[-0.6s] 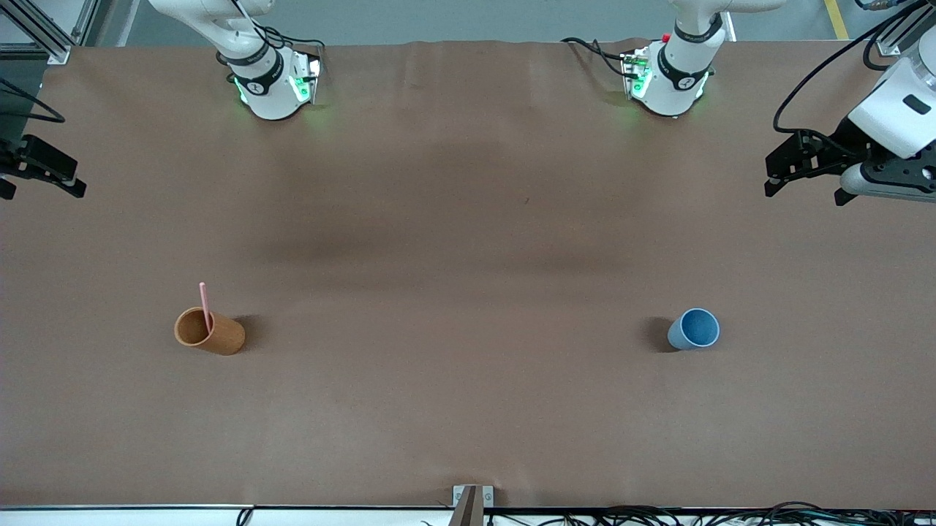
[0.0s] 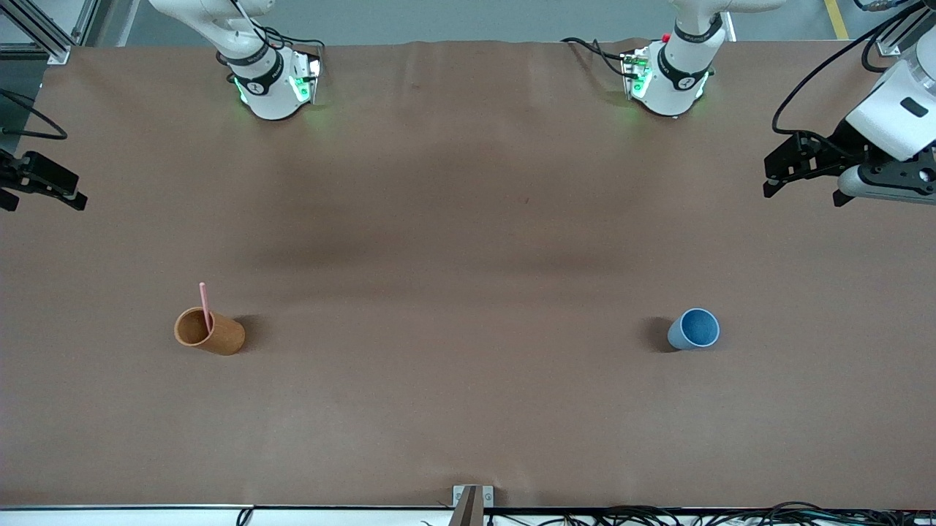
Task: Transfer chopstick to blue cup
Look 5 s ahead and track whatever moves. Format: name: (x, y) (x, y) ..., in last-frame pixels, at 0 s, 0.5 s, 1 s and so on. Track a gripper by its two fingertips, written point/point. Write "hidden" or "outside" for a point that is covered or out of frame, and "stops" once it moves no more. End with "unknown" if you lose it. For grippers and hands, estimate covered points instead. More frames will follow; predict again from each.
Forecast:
pink chopstick: (206, 313) (206, 313) (206, 313) (206, 313) (207, 314) (207, 315) (206, 317) (212, 317) (207, 320) (187, 289) (225, 245)
blue cup: (693, 329) (693, 329) (693, 329) (693, 329) (693, 329) (663, 325) (618, 319) (531, 296) (495, 287) stops
robot's left gripper: (767, 194)/(831, 202) (742, 254)/(799, 261) (715, 326)/(762, 330) (697, 331)/(737, 334) (702, 332)/(720, 333) (711, 341)/(713, 341) (637, 321)/(639, 321) (532, 287)/(534, 287) (507, 280)/(509, 280) (505, 283)/(506, 282) (497, 289)/(511, 284)
robot's right gripper: (17, 208)/(80, 207) (40, 227)/(99, 226) (115, 268)/(165, 265) (177, 284)/(206, 281) (199, 289)/(216, 288) (191, 294)/(204, 293) (192, 293)/(204, 293) (195, 290)/(203, 290) (185, 295)/(189, 295) (130, 254)/(136, 253) (194, 208)/(199, 208)

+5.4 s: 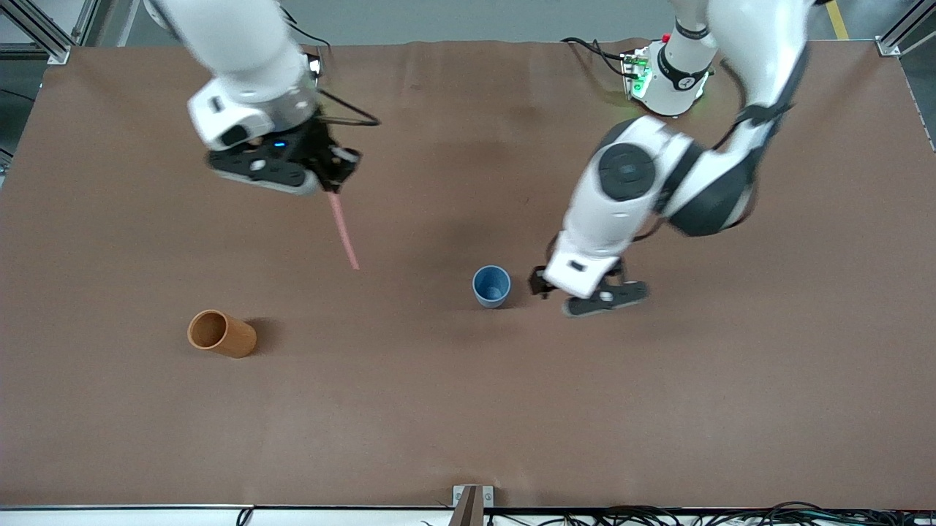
pink chopstick: (345, 229) (451, 240) (487, 257) stops
robot's left gripper: (545, 294)/(589, 284) (734, 277)/(792, 281) (771, 193)/(838, 204) (762, 189)/(827, 198) (764, 191)/(829, 200) (781, 194)/(846, 201) stops
robot's right gripper: (332, 189)/(338, 190) (460, 199)/(464, 201) (485, 221)/(489, 223) (483, 225)/(491, 228) (472, 228)/(491, 237) (341, 227)/(390, 245) (159, 230)/(210, 243) (71, 214)/(125, 222) outside/(51, 187) (3, 177)/(66, 180) (12, 188)/(74, 190)

